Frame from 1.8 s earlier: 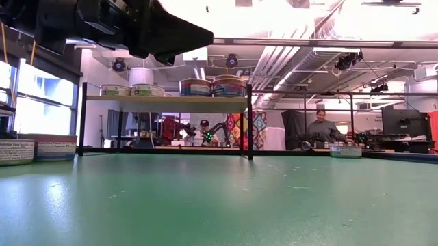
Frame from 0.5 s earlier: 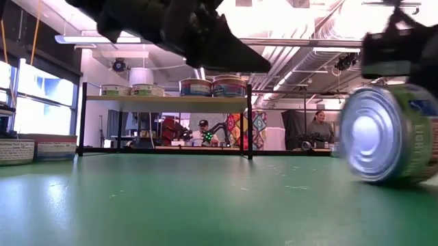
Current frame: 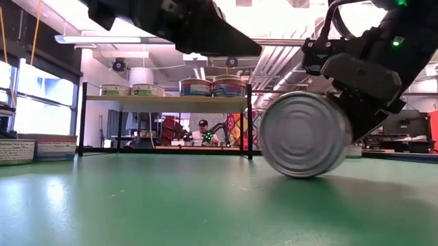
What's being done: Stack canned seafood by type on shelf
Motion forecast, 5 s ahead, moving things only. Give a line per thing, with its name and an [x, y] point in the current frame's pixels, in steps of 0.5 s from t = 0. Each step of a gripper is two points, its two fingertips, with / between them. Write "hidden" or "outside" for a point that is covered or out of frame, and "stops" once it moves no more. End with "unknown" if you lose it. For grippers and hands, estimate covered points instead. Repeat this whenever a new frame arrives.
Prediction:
green-label tuna can: [306, 135] [270, 135] [277, 135] [309, 135] [333, 133] [285, 27] [203, 13] [173, 41] [143, 69] [129, 85] [128, 89]
robot's left gripper: [260, 53]/[260, 53] [266, 66]/[252, 69] [264, 81]/[250, 82] [294, 130]/[283, 142] [297, 126]/[291, 131] [259, 24]/[256, 27] [189, 7]/[191, 11] [171, 49]/[172, 53] [129, 67]/[129, 72] [126, 74]/[124, 80] [126, 75]/[122, 85]
robot's right gripper: [320, 160]/[320, 160] [357, 169]/[357, 169] [397, 163]/[397, 163] [389, 160]/[389, 160] [378, 151]/[378, 151] [400, 131]/[400, 131] [337, 136]/[337, 136] [321, 138]/[321, 138] [319, 137]/[319, 137] stops

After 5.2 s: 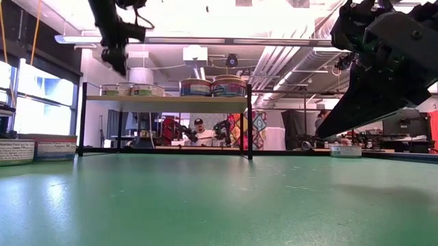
blue and pink salmon can: hidden hidden hidden hidden hidden [315, 154] [301, 154] [283, 153] [283, 153] [244, 153] [195, 153]
robot's left gripper: [125, 64]/[124, 74] [153, 33]/[151, 30] [174, 0]/outside [186, 9]/[177, 1] [189, 8]/[181, 1] [190, 7]/outside outside [256, 56]/[251, 47] [288, 128]/[291, 129] [238, 146]/[234, 148] [213, 92]/[213, 92]
robot's right gripper: [318, 135]/[318, 135] outside outside outside outside [348, 123]/[348, 123] [357, 95]/[357, 95] [366, 134]/[365, 136] [324, 111]/[324, 118] [328, 82]/[326, 102] [320, 82]/[320, 98]

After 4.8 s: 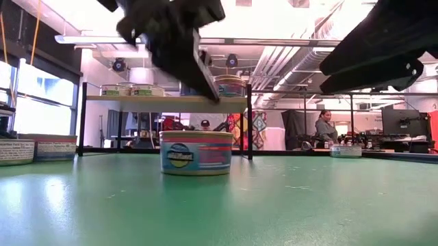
blue and pink salmon can: [196, 153] [195, 153] [196, 152] [196, 152] [196, 152] [200, 152] [205, 152] [202, 153] [191, 153] [191, 150] [192, 144]
robot's left gripper: [218, 104]/[215, 103] [203, 124]/[203, 124] [202, 136]/[202, 136] [202, 135]/[202, 135] [204, 127]/[204, 127] [201, 133]/[201, 133] [208, 146]/[208, 146] [209, 138]/[209, 138] [202, 141]/[202, 141] [196, 138]/[196, 138] [196, 139]/[196, 139]
robot's right gripper: [321, 72]/[321, 90] [313, 101]/[316, 112] [275, 80]/[274, 84] [247, 100]/[242, 98] [242, 94]/[240, 95] [239, 92]/[239, 92] [240, 102]/[237, 90] [242, 113]/[235, 98] [241, 112]/[236, 98] [241, 112]/[236, 98] [235, 101]/[228, 88]

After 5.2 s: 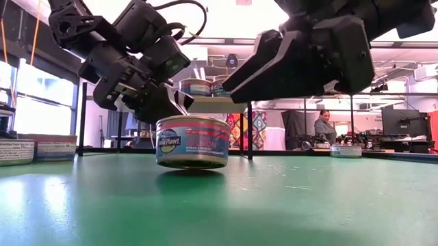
blue and pink salmon can: [193, 142] [192, 138] [192, 134] [193, 134] [194, 133] [194, 133] [193, 133] [186, 133] [194, 92] [198, 64] [201, 42]
robot's left gripper: [196, 140]/[196, 140] [197, 141]/[197, 141] [197, 140]/[197, 140] [197, 142]/[197, 142] [197, 142]/[197, 142] [198, 142]/[198, 142] [198, 141]/[198, 141] [198, 139]/[198, 139] [168, 73]/[168, 73] [131, 16]/[131, 16] [117, 48]/[117, 48]
robot's right gripper: [232, 98]/[223, 88] [221, 118]/[215, 101] [215, 108]/[211, 97] [209, 114]/[210, 99] [202, 116]/[201, 102] [208, 128]/[202, 106] [202, 152]/[200, 125] [189, 127]/[194, 116] [196, 84]/[202, 76] [189, 30]/[195, 21] [193, 25]/[197, 18]

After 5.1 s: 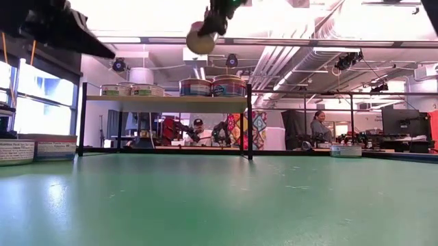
blue and pink salmon can: [202, 38] [199, 60] [197, 78] [198, 85] stops
blue and pink salmon can: [47, 148] [47, 148] [47, 148] [47, 148] [47, 148] [47, 148] [48, 148] [72, 149] [106, 151] [115, 152] [120, 152]
robot's left gripper: [115, 57]/[115, 57] [115, 59]/[115, 59] [116, 59]/[116, 59] [116, 58]/[116, 58] [116, 58]/[116, 58] [107, 81]/[107, 81] [71, 130]/[71, 130] [79, 144]/[79, 144] [146, 85]/[146, 85] [133, 140]/[133, 140] [135, 119]/[135, 119]
robot's right gripper: [197, 34]/[200, 27] [196, 73]/[198, 67] [195, 80]/[197, 73] [193, 83]/[195, 71] [186, 39]/[188, 41] [179, 95]/[179, 99] [186, 100]/[191, 101] stops

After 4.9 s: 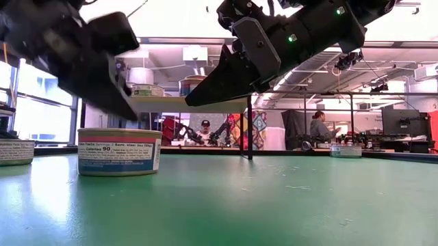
blue and pink salmon can: [120, 152] [123, 152] [126, 144] [135, 136] [151, 136] [165, 137] [173, 137] [188, 100] [194, 57] [198, 51] [196, 54]
robot's left gripper: [137, 122]/[137, 122] [129, 140]/[129, 140] [130, 145]/[130, 145] [133, 148]/[133, 148] [139, 142]/[139, 142] [140, 141]/[140, 141] [138, 140]/[138, 140] [137, 75]/[136, 75] [164, 70]/[157, 64] [177, 73]/[171, 65] [187, 60]/[182, 47]
robot's right gripper: [187, 102]/[191, 103] [184, 97]/[188, 100] [164, 57]/[167, 61] [151, 91]/[157, 78] [151, 102]/[153, 96] [162, 117]/[155, 109] [162, 128]/[160, 123] [179, 83]/[185, 87] [193, 28]/[198, 39] stops

